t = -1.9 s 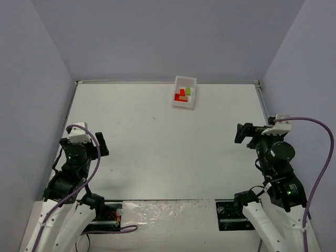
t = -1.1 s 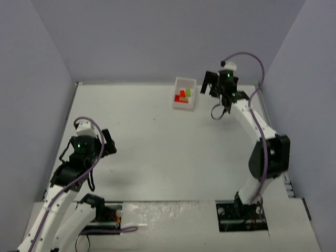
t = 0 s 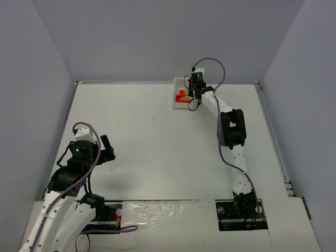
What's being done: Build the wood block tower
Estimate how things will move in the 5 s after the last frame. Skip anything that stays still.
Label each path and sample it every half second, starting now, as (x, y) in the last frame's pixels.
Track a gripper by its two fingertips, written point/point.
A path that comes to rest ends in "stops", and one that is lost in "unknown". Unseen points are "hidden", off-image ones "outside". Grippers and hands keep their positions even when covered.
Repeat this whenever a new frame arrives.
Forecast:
white plastic bin: (184, 93) (185, 113) (184, 128) hidden hidden hidden (176, 140) (176, 140) (176, 141) (174, 138) hidden
tan wooden block: (185, 99) hidden hidden hidden hidden hidden (167, 157) stops
red cylinder block: (184, 101) hidden hidden hidden (176, 175) (178, 188) (178, 192) (177, 183) (175, 173) (175, 164) (174, 162)
green block: (187, 92) hidden hidden hidden hidden hidden hidden hidden hidden hidden (154, 153)
red rectangular block: (178, 99) hidden hidden hidden hidden hidden (180, 151) (180, 151) (180, 151) hidden (178, 159)
left gripper: (103, 135)/(93, 138) (108, 132)/(98, 135) (112, 130)/(102, 133) (111, 130)/(102, 133) (112, 129)/(102, 133) (115, 130)/(105, 134) stops
right gripper: (191, 96)/(194, 96) (187, 111)/(192, 114) (180, 124)/(188, 127) (171, 124)/(173, 129) (167, 127)/(167, 132) (172, 136)/(177, 134) (175, 141)/(183, 135) (174, 140)/(183, 133) (172, 143)/(180, 137) (172, 146)/(179, 139) (166, 129)/(166, 132)

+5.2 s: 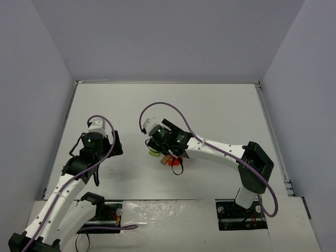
white plastic bin: hidden hidden (188, 130) (198, 127) (205, 127) (212, 121) (213, 109) (217, 101) stops
red cylinder block: (173, 163) (172, 179) (171, 192) (170, 198) stops
green block: (154, 153) (145, 157) stops
left gripper: (116, 131)/(106, 134) (114, 131)/(104, 134) (117, 131)/(107, 134) (119, 131)/(109, 134) (119, 131)/(109, 134) (120, 131)/(110, 134) (120, 131)/(110, 134) (125, 133)/(114, 135) (152, 135)/(142, 136) (173, 140)/(162, 140) (172, 155)/(163, 152)
right gripper: (163, 121)/(160, 128) (168, 127)/(168, 131) (183, 130)/(192, 127) (195, 119)/(207, 119) (204, 117)/(215, 118) (213, 114)/(221, 115) (219, 108)/(225, 109) (221, 100)/(227, 103) (230, 107)/(239, 111) (232, 122)/(242, 126) (229, 129)/(238, 133)

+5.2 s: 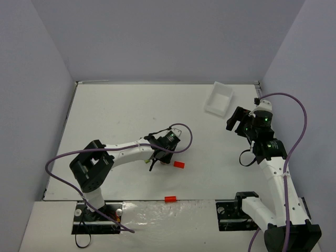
tan wooden block: (165, 160) (146, 143) (129, 138) (126, 140) stops
left gripper: (169, 162)/(162, 157) (150, 145)/(143, 143) (133, 138)/(126, 138) (130, 140)/(119, 139) (132, 140)/(116, 140) (142, 125)/(129, 125) (151, 120)/(141, 121) (136, 118)/(126, 120) (125, 121)/(115, 123) (116, 125)/(108, 129) (115, 127)/(106, 130)
right gripper: (228, 130)/(237, 133) (225, 131)/(234, 134) (220, 133)/(229, 135) (217, 134)/(227, 135) (216, 134)/(226, 135) (216, 134)/(226, 135) (212, 136)/(222, 137) (188, 159)/(197, 155) (179, 168)/(188, 163) (176, 172)/(184, 167) (177, 173)/(181, 169)

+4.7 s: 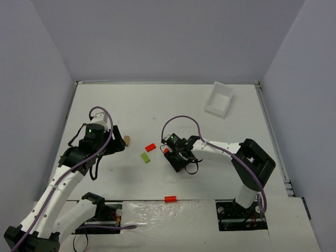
red rectangular block: (179, 166) hidden hidden (165, 137) (167, 137) (167, 137) (166, 139) (157, 140) (129, 133) (126, 133) (125, 130)
left gripper: (116, 125)/(107, 129) (114, 128)/(106, 131) (118, 126)/(109, 130) (154, 123)/(137, 128) (167, 127)/(152, 130) (168, 131)/(159, 134) (167, 133)/(162, 136) (159, 135)/(153, 139) (131, 131)/(125, 135) (129, 131)/(123, 134) (130, 130)/(122, 132)
right gripper: (177, 172)/(182, 168) (176, 174)/(181, 171) (175, 165)/(179, 162) (169, 147)/(172, 142) (168, 144)/(172, 138) (169, 144)/(173, 138) (168, 145)/(172, 139) (174, 161)/(164, 150) (184, 161)/(175, 148) (191, 153)/(185, 139) (191, 151)/(184, 138)

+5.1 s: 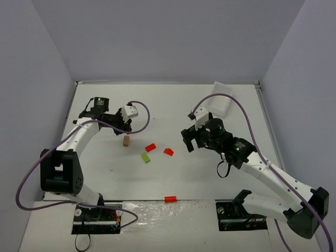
red rectangular block: (125, 129) (132, 133) (140, 137) stops
left gripper: (130, 129)/(122, 132) (136, 132)/(128, 135) (143, 136)/(136, 138) (143, 135)/(136, 138) (143, 135)/(136, 138) (143, 135)/(135, 138) (143, 137)/(135, 140) (145, 138)/(134, 142) (141, 98)/(131, 100) (154, 130)/(140, 134) (152, 131)/(136, 137)
right gripper: (191, 151)/(183, 138) (191, 151)/(183, 138) (191, 151)/(184, 138) (191, 152)/(184, 138) (191, 152)/(184, 139) (191, 153)/(183, 140) (191, 153)/(183, 141) (191, 154)/(183, 141) (191, 154)/(183, 141) (195, 153)/(188, 140) (199, 155)/(192, 141)

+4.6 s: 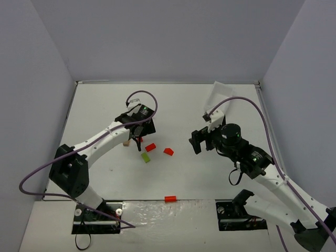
red rectangular block: (140, 139) (140, 139) (140, 139) (140, 139) (137, 136) (128, 130) (125, 131) (127, 134) stops
left gripper: (154, 131)/(140, 135) (151, 132)/(135, 137) (149, 132)/(132, 139) (147, 133)/(134, 138) (142, 133)/(133, 136) (132, 128)/(124, 129) (129, 130)/(122, 130) (131, 133)/(123, 132) stops

